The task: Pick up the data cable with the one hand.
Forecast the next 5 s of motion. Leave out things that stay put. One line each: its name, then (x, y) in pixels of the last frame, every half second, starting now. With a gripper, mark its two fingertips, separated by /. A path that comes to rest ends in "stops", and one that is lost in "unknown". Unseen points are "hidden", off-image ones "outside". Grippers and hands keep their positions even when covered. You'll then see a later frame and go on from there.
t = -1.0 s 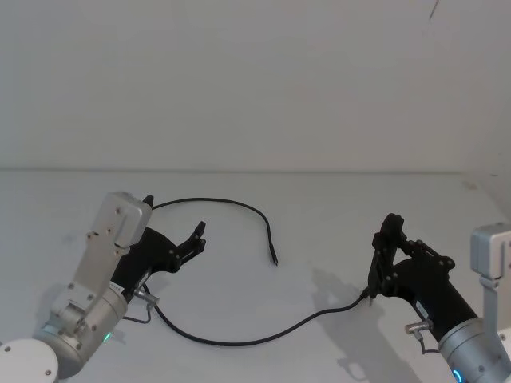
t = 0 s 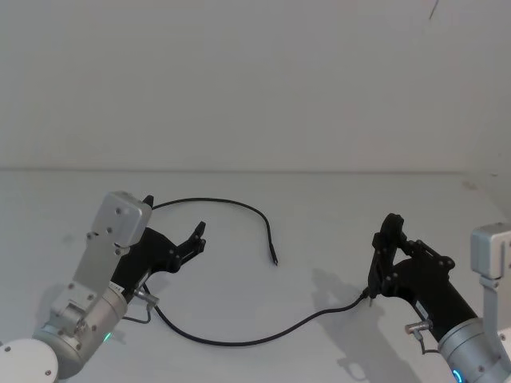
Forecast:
robot's left gripper: (152, 195)/(202, 222) (157, 195)/(206, 223) (181, 203)/(226, 238) (215, 221)/(252, 263) (261, 249)/(292, 295) (291, 268)/(325, 308) (307, 276)/(342, 315) (310, 291)/(343, 330) (311, 302)/(339, 333) (317, 313)/(329, 327) (320, 319)/(322, 322)

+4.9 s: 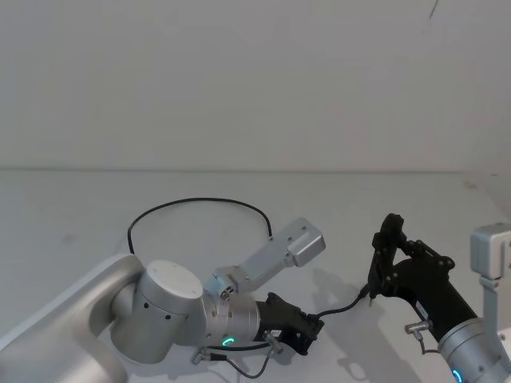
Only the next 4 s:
black screwdriver: (382, 255) (389, 239) (396, 223) (399, 211) (392, 217) (385, 223) stops
robot's left gripper: (320, 319)/(322, 322) (320, 316)/(322, 319) (312, 313)/(314, 316) stops
robot's right gripper: (379, 237)/(394, 233) (389, 216)/(405, 212) (401, 186)/(417, 182) (394, 193)/(409, 189) (383, 198)/(397, 194) (379, 204)/(394, 200) (378, 207)/(393, 203) stops

